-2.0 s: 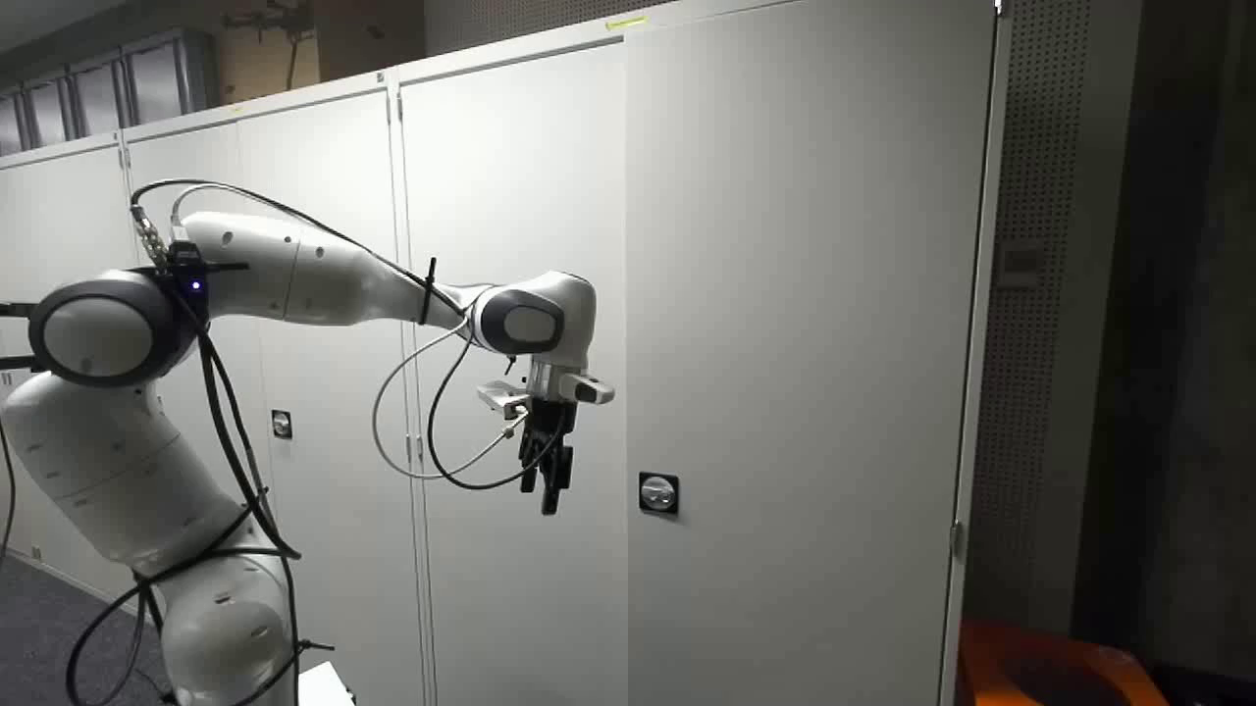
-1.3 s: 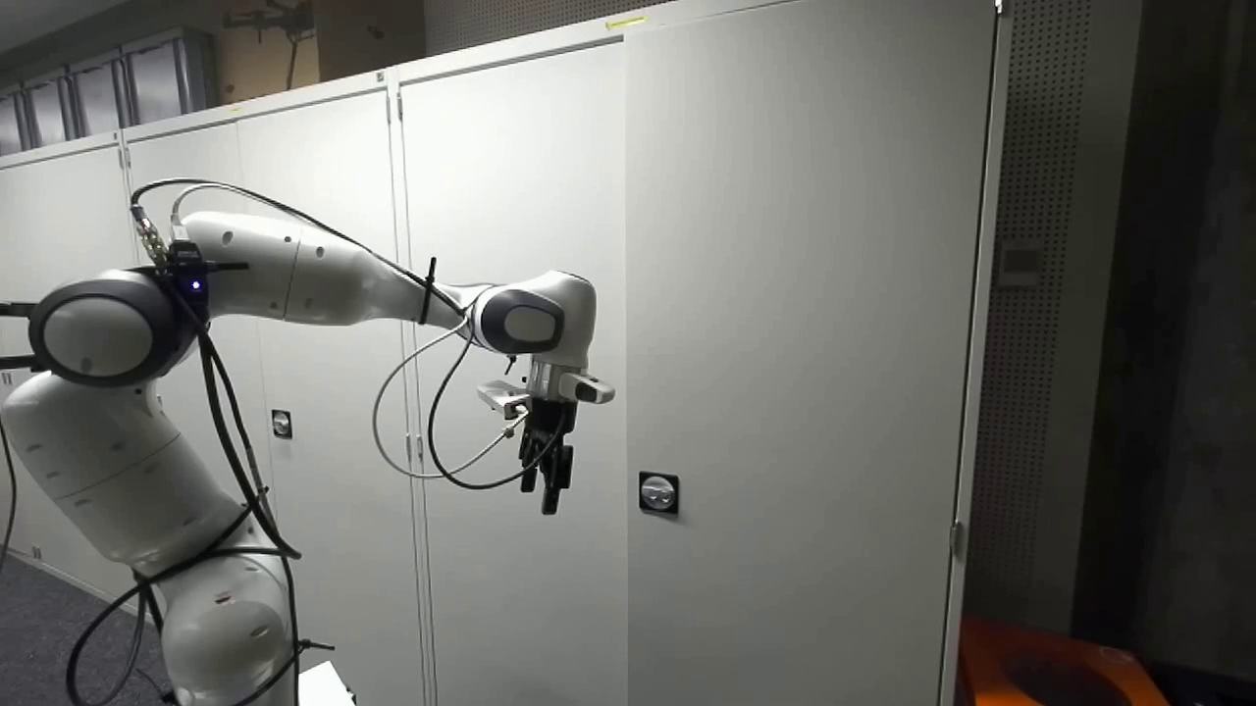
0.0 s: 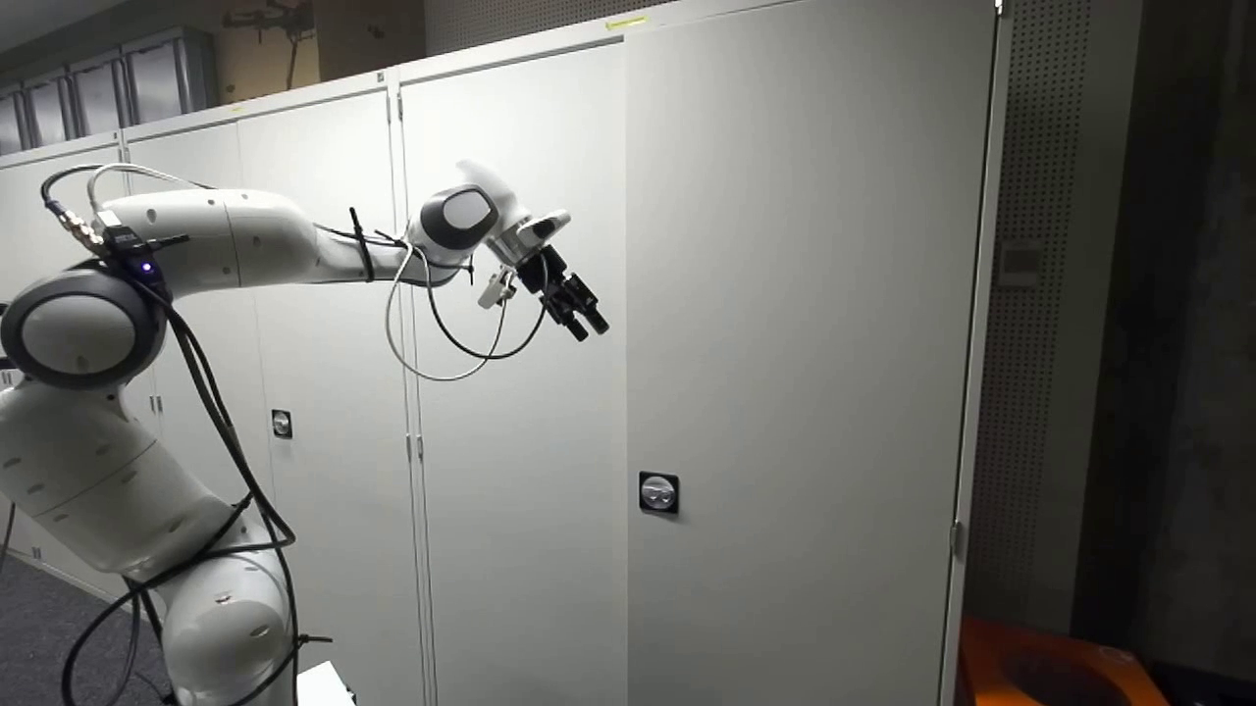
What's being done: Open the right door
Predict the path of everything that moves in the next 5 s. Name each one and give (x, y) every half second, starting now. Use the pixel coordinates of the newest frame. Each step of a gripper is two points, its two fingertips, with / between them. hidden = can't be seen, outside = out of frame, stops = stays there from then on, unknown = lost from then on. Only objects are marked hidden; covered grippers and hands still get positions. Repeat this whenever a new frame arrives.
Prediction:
gripper: (607, 333)/(587, 340) (601, 268)/(583, 280) (612, 230)/(595, 246) (627, 213)/(609, 231) (642, 208)/(623, 225) (646, 207)/(626, 224) (648, 206)/(628, 222) (654, 205)/(634, 220) (656, 204)/(638, 218) (650, 202)/(635, 216) (641, 201)/(629, 215)

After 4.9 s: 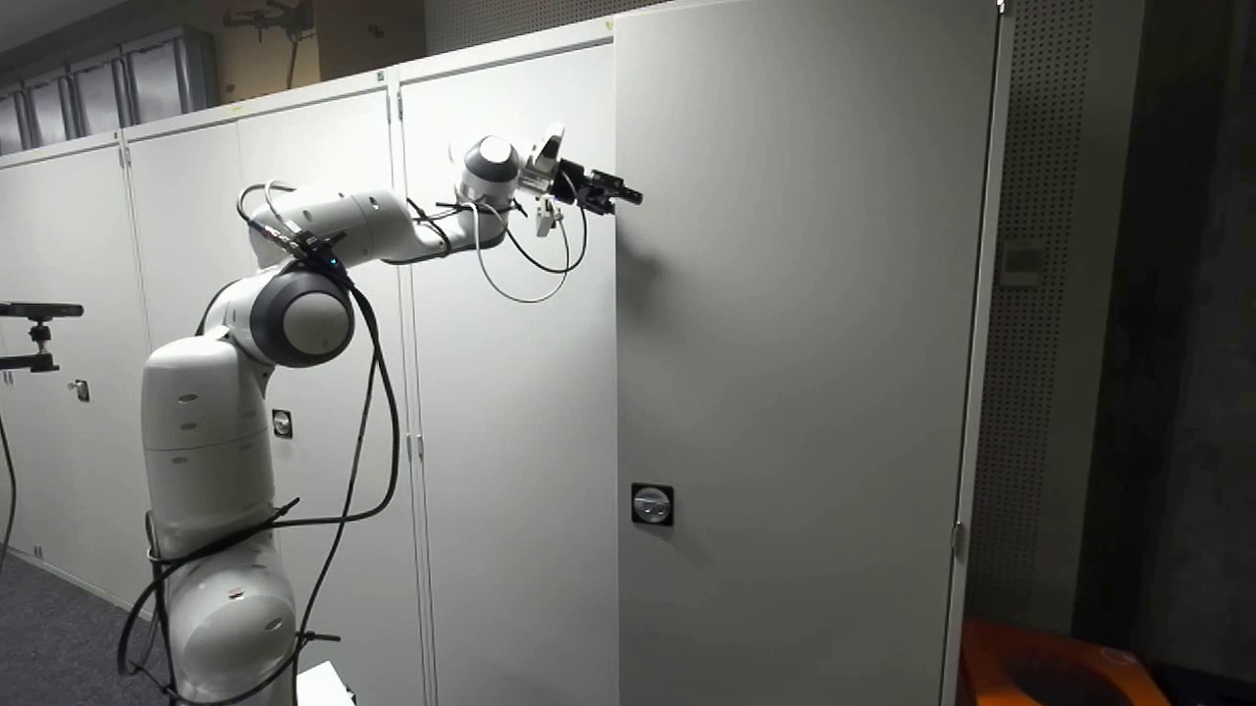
gripper: (643, 200)/(630, 215) (629, 203)/(621, 217) (613, 204)/(611, 218) (600, 207)/(604, 222) (600, 219)/(608, 232) (611, 246)/(627, 253) (615, 261)/(641, 266) (606, 289)/(648, 292) (607, 321)/(647, 321) (588, 313)/(616, 320) (606, 304)/(627, 311)

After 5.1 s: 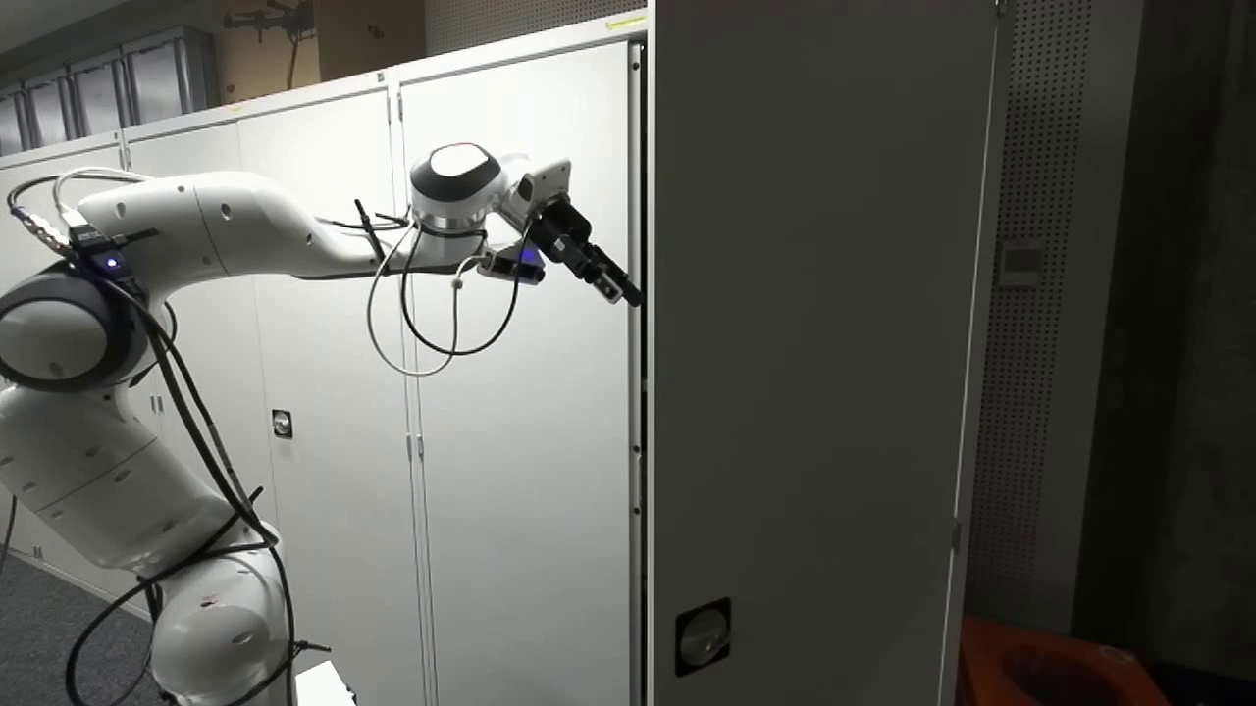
light grey cabinet door: (813, 367) (809, 367) (809, 367) (809, 367) (809, 367) (810, 367) (812, 367) (820, 367) (834, 367) (849, 367) (865, 367)
gripper: (622, 299)/(641, 304) (666, 290)/(683, 287) (688, 299)/(709, 294) (689, 294)/(707, 296) (704, 281)/(705, 282) (712, 273)/(712, 273) (715, 273)/(716, 273) (712, 278)/(713, 278) (717, 280)/(718, 280) (757, 282)/(757, 282) (794, 285)/(794, 285)

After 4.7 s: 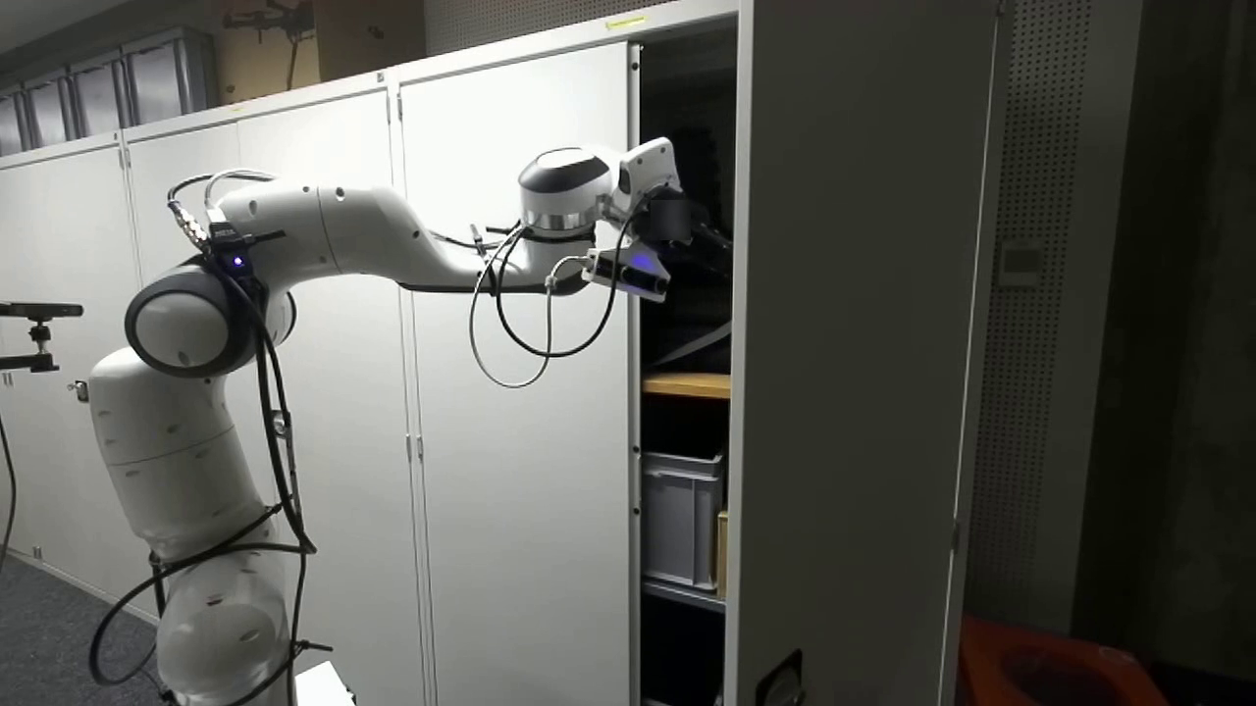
light grey cabinet door: (854, 367) (871, 367) (889, 367) (907, 367) (921, 367) (930, 367) (917, 367) stops
gripper: (771, 283)/(771, 284) (803, 286)/(803, 286) (827, 302)/(828, 302) (854, 317)/(854, 317) (878, 322)/(878, 322) (896, 332)/(896, 332) (865, 322)/(865, 322) (781, 297)/(781, 297) (696, 313)/(696, 313) (623, 327)/(623, 327) (567, 334)/(567, 334)

